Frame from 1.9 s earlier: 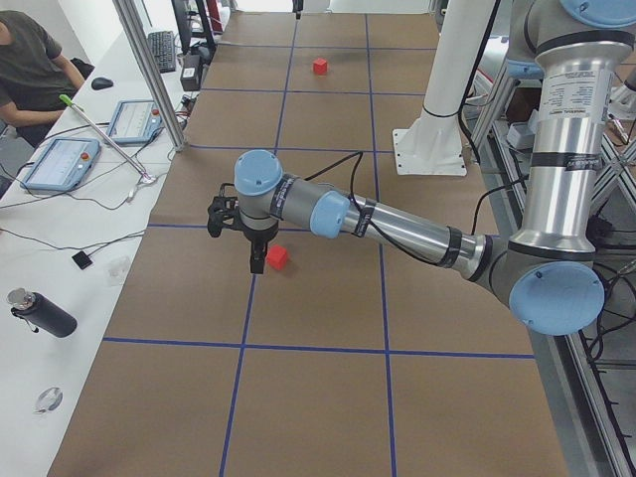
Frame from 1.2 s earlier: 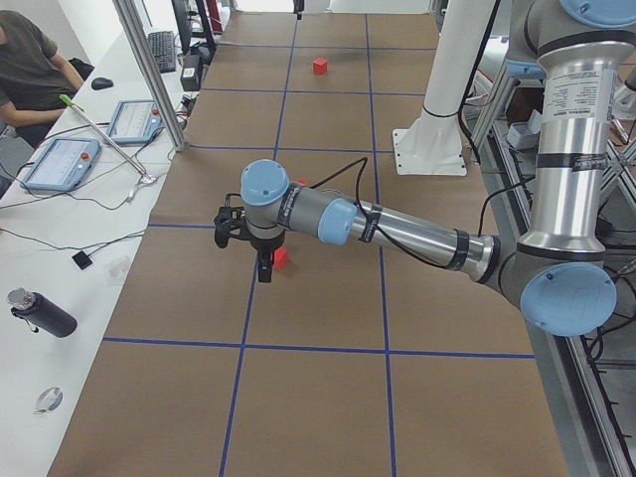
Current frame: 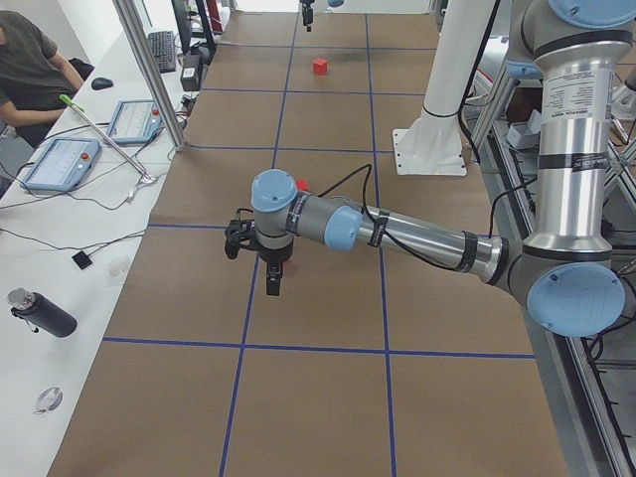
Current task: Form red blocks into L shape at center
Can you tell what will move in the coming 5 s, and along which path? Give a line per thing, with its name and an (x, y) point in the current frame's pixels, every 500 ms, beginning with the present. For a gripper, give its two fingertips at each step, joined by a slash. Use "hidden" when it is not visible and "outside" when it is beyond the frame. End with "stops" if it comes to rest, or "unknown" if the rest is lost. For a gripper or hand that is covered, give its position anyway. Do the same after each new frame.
red cube: (320, 67) (320, 67) (320, 67) (320, 67) (320, 67) (320, 67) (320, 67) (316, 73) (312, 81) (308, 93) (309, 128)
robot's left gripper: (274, 292)/(278, 261) (276, 284)/(280, 254) (276, 283)/(279, 253) (276, 283)/(279, 253) (276, 283)/(279, 253) (276, 283)/(279, 253) (276, 283)/(279, 253) (276, 283)/(279, 253) (276, 281)/(279, 251) (280, 274)/(282, 245) (286, 270)/(286, 240)
robot's right gripper: (309, 32)/(306, 27) (313, 48)/(307, 43) (320, 64)/(311, 57) (322, 70)/(312, 64) (319, 66)/(310, 61) (318, 63)/(309, 58) (322, 68)/(313, 62) (325, 70)/(317, 65) (315, 66)/(310, 62) (305, 96)/(305, 91) (303, 130)/(305, 124)

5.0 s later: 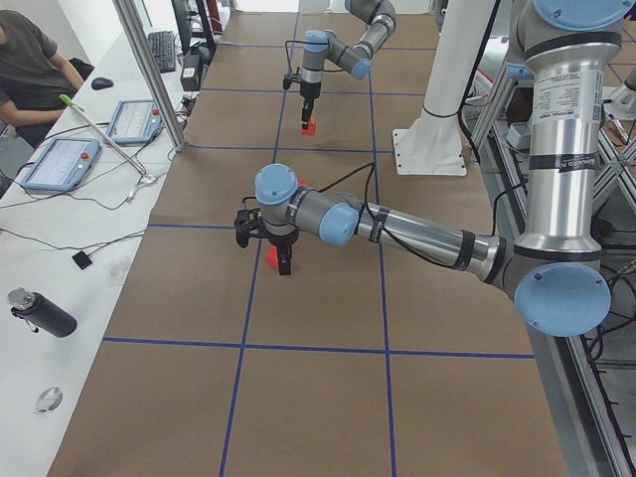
red cube: (309, 127) (311, 136) (313, 144) (314, 145) (314, 145) (314, 145) hidden hidden hidden hidden hidden
robot's left gripper: (286, 270)/(286, 240) (287, 270)/(287, 240) (288, 270)/(287, 240) (288, 269)/(288, 240) (287, 260)/(288, 231) (290, 214)/(287, 189) (304, 192)/(300, 172) (302, 189)/(297, 170) (305, 195)/(299, 177) (305, 197)/(299, 181) (303, 188)/(299, 178)
robot's right gripper: (304, 128)/(306, 122) (304, 145)/(307, 138) (307, 147)/(310, 140) (308, 147)/(310, 140) (308, 147)/(310, 138) (308, 133)/(310, 122) (308, 104)/(309, 93) stops

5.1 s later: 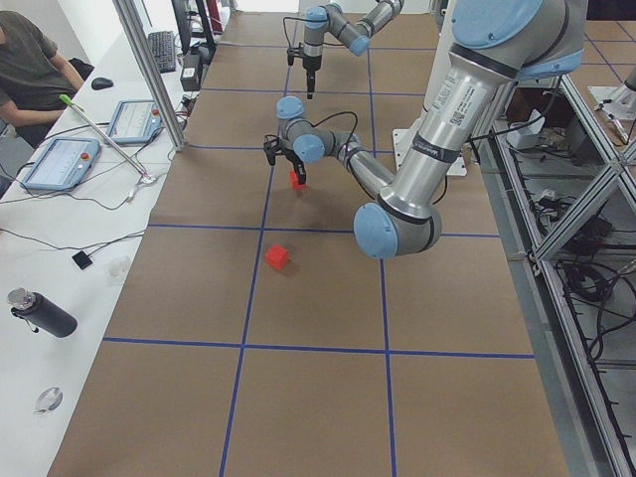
red cube: (298, 180) (289, 161) (282, 145) (289, 144) (292, 144) (296, 144) (299, 144) stops
robot's left gripper: (301, 183)/(298, 173) (286, 156)/(285, 146) (285, 149)/(286, 140) (292, 146)/(293, 137) (295, 145)/(296, 137) (297, 145)/(298, 137) (300, 146)/(302, 138) stops
robot's right gripper: (309, 98)/(308, 87) (308, 84)/(306, 73) stops

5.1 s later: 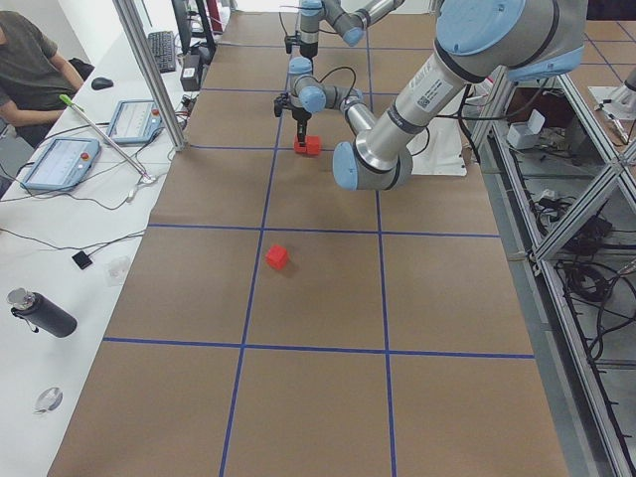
robot's left gripper: (302, 147)/(304, 138) (303, 148)/(305, 139) (303, 147)/(305, 133) (298, 143)/(300, 127) (296, 173)/(301, 156) (273, 217)/(282, 198) (258, 248)/(276, 231) (265, 261)/(284, 243) stops

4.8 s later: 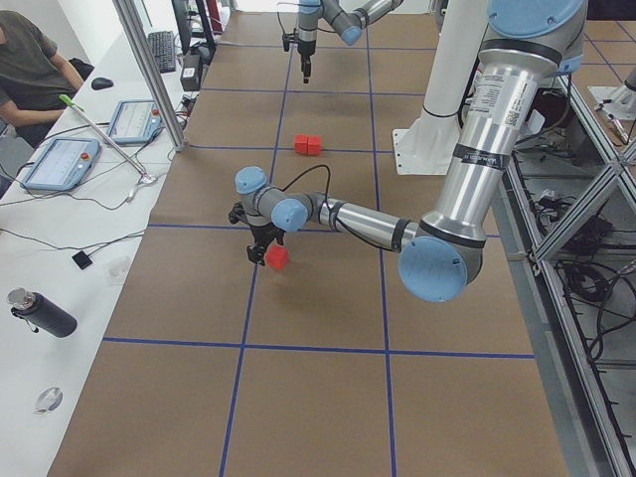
red cube: (277, 257) (277, 256) (276, 250) (279, 222) (284, 192) (288, 164) (292, 153) (293, 151) stops
robot's left gripper: (263, 264)/(280, 245) (266, 263)/(283, 245) (269, 256)/(279, 245) (267, 226)/(274, 214) (274, 194)/(275, 182) (293, 166)/(285, 157) (298, 157)/(286, 152) (297, 155)/(284, 154) (299, 152)/(286, 151) stops

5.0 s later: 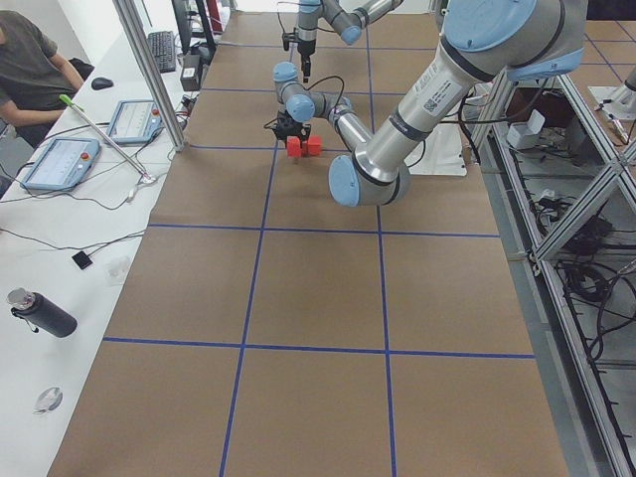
robot's left gripper: (301, 148)/(288, 147) (301, 150)/(288, 149) (302, 151)/(289, 150) (303, 151)/(290, 150) (303, 151)/(290, 151) (305, 152)/(292, 152) (306, 150)/(293, 150) (307, 150)/(294, 150) (314, 150)/(292, 149) (317, 148)/(296, 148) (318, 154)/(296, 154)

